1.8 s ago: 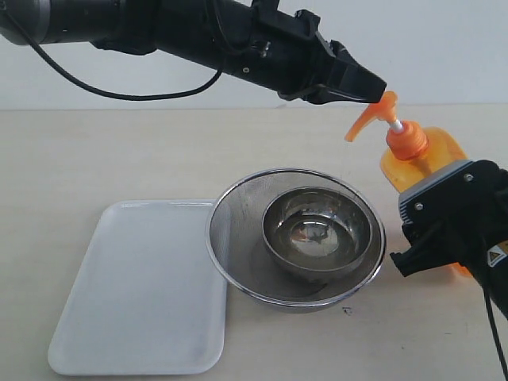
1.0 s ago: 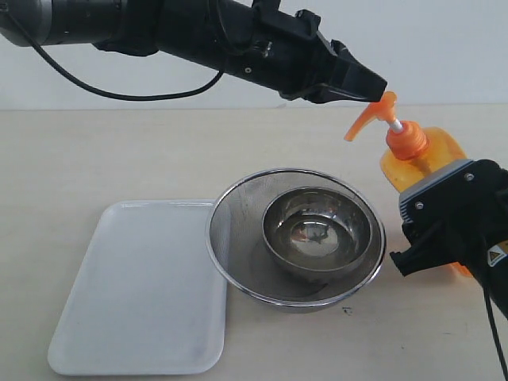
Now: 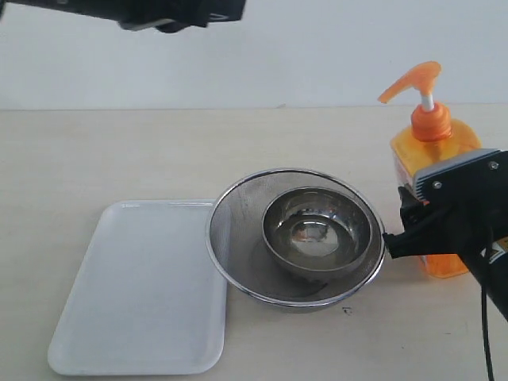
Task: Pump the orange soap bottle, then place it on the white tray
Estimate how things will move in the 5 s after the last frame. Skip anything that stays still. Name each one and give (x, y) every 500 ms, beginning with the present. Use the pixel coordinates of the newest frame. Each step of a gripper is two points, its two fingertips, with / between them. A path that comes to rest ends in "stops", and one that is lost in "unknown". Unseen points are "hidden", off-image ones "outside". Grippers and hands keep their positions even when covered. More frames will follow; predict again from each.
orange soap pump bottle: (440, 183) (452, 181) (453, 184) (454, 185) (459, 163) (416, 118) (292, 95) (168, 72) (137, 100) (130, 140) (124, 180)
robot's left gripper: outside/(247, 1) outside outside outside outside outside outside outside outside stops
robot's right gripper: (404, 194)/(458, 172) (413, 188)/(471, 181) (415, 188)/(472, 186) (416, 186)/(473, 184) (422, 177)/(481, 175) (424, 74)/(491, 70) outside (104, 14)/outside (82, 131)/(141, 104) (94, 184)/(146, 157) (94, 196)/(144, 169)

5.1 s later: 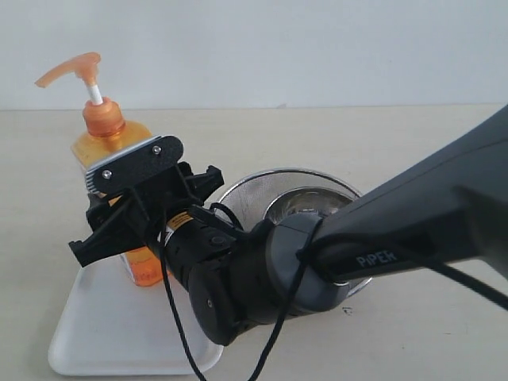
orange soap pump bottle: (122, 188) (125, 189) (130, 188) stops
robot's right gripper: (95, 196)/(145, 169) (96, 197)/(149, 170) (90, 182)/(151, 152) (89, 185)/(169, 149) (80, 190)/(164, 152) (69, 202)/(157, 157) (103, 217)/(182, 163) (138, 214)/(188, 181) (170, 200)/(217, 175) (212, 181)/(212, 181) (253, 178)/(253, 178)

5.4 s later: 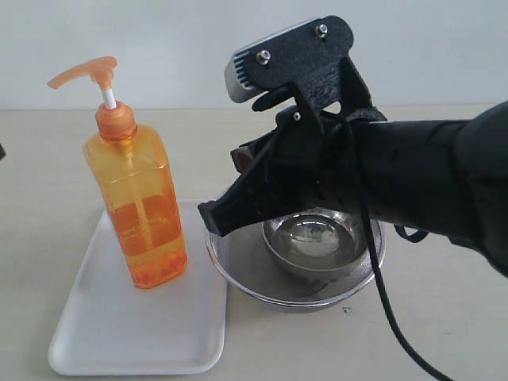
robot's left gripper: outside/(2, 145) (44, 148)/(48, 147) (66, 177)/(70, 177) (89, 201)/(92, 201) (90, 193)/(93, 193) (89, 191)/(92, 191) (92, 202)/(95, 202) (97, 202)/(100, 202) (99, 202)/(102, 202) (92, 203)/(95, 203) (92, 202)/(95, 202)
robot's right gripper: (242, 156)/(242, 156) (263, 152)/(263, 152) (237, 181)/(238, 181) (205, 191)/(205, 191) (173, 211)/(173, 211) (195, 199)/(196, 199) (184, 204)/(184, 204) (180, 206)/(180, 206) (180, 206)/(180, 206) (181, 207)/(181, 207) (178, 210)/(178, 210)

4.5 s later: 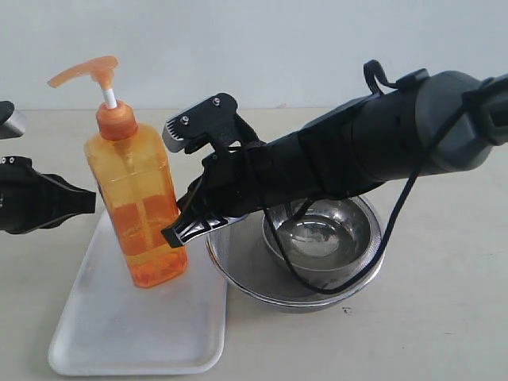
orange soap pump bottle: (133, 188) (129, 189) (128, 190) (129, 190) (128, 190) (126, 190) (129, 189) (133, 188) (141, 184) stops
robot's left gripper: (92, 203)/(95, 203) (92, 202)/(95, 202) (93, 202)/(96, 202) (93, 202)/(96, 202) (99, 194)/(102, 194) (98, 194)/(101, 194) (96, 194)/(99, 194) (110, 164)/(113, 165) (119, 177)/(121, 177) (118, 185)/(121, 185) (112, 186)/(115, 187)
robot's right gripper: (181, 207)/(181, 207) (178, 210)/(178, 210) (172, 213)/(172, 213) (202, 193)/(202, 193) (178, 209)/(178, 209) (170, 215)/(170, 215) (178, 220)/(178, 219) (196, 183)/(196, 183) (186, 188)/(186, 188) (171, 204)/(171, 204) (171, 206)/(171, 206)

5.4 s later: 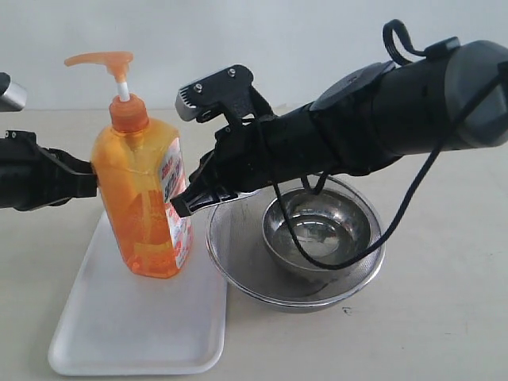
robot's left gripper: (105, 176)/(108, 177) (61, 147)/(65, 148) (28, 105)/(32, 105) (33, 116)/(36, 116) stops
robot's right gripper: (193, 183)/(193, 183) (218, 167)/(219, 167) (294, 140)/(294, 140) (325, 133)/(325, 133) (349, 110)/(349, 110) outside outside outside outside outside outside

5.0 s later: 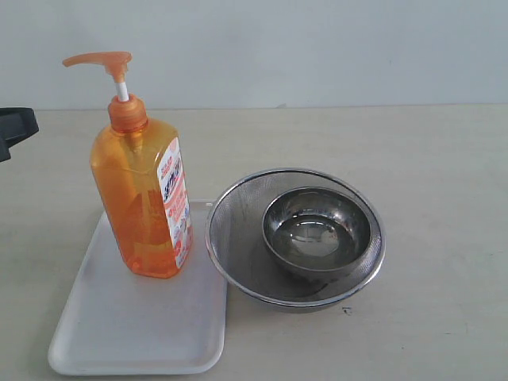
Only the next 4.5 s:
robot's left gripper: (33, 116)/(36, 116) (33, 115)/(37, 115) (51, 140)/(54, 141) (23, 162)/(26, 162) (4, 207)/(8, 207) outside outside/(2, 213) (1, 203)/(4, 204) (1, 229)/(5, 230) outside/(71, 245)

